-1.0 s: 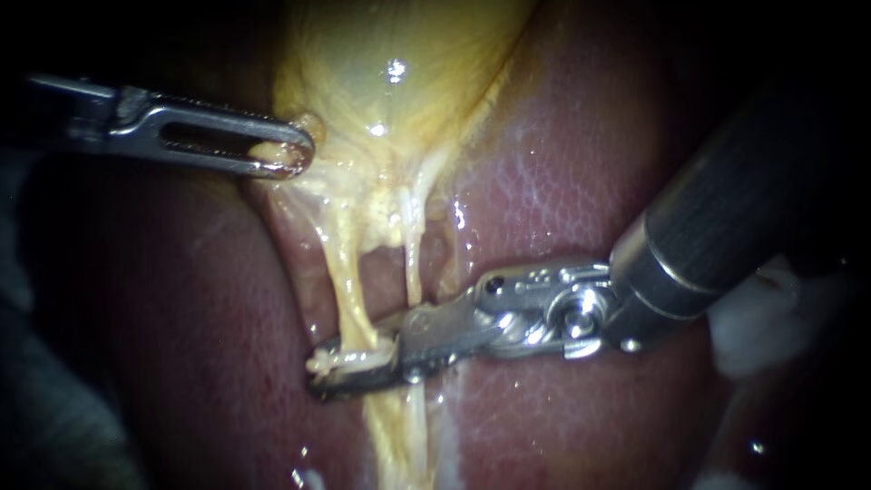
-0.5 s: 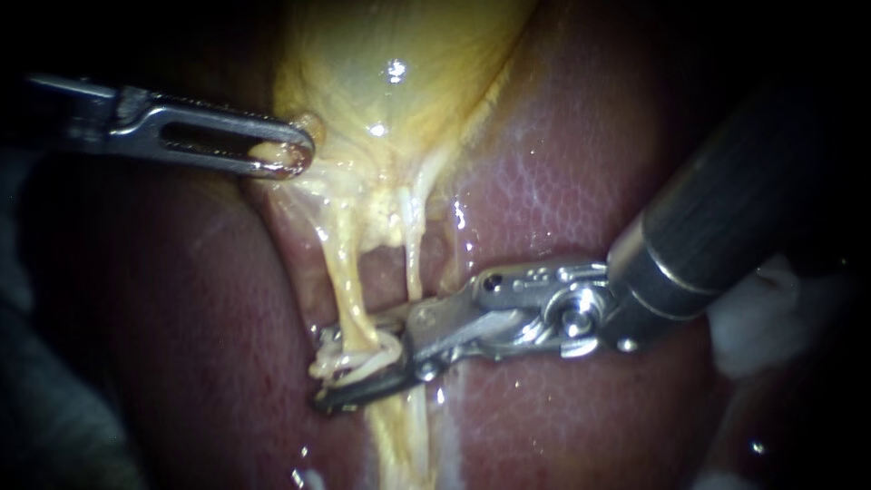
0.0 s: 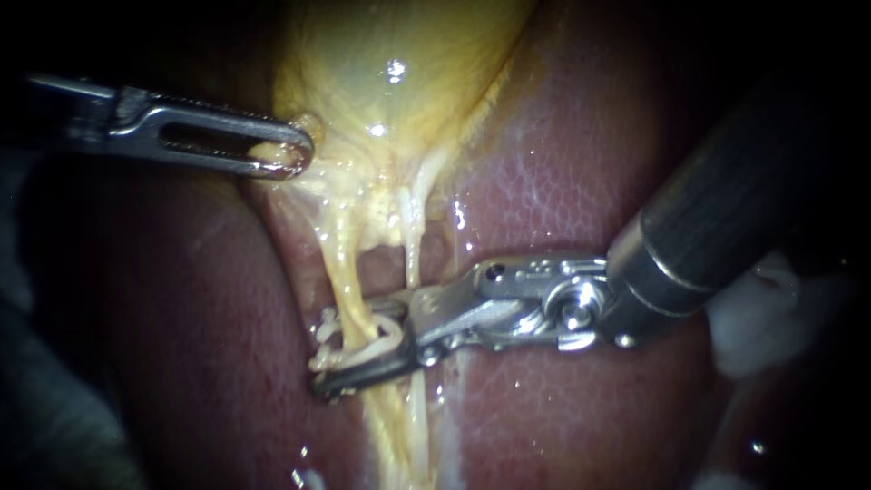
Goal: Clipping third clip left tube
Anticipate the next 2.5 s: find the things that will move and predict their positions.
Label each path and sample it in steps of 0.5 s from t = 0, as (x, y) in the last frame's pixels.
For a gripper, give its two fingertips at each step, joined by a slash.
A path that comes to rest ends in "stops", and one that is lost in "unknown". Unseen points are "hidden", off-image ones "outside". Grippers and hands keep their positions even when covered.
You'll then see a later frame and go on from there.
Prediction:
white surgical clip: (355, 342) (358, 329) (343, 321) (339, 295) (346, 294) (346, 287)
right gripper: (313, 388)/(317, 327) (314, 370)/(317, 309) (302, 366)/(290, 304) (295, 336)/(283, 274) (297, 325)/(288, 283) (290, 300)/(288, 282)

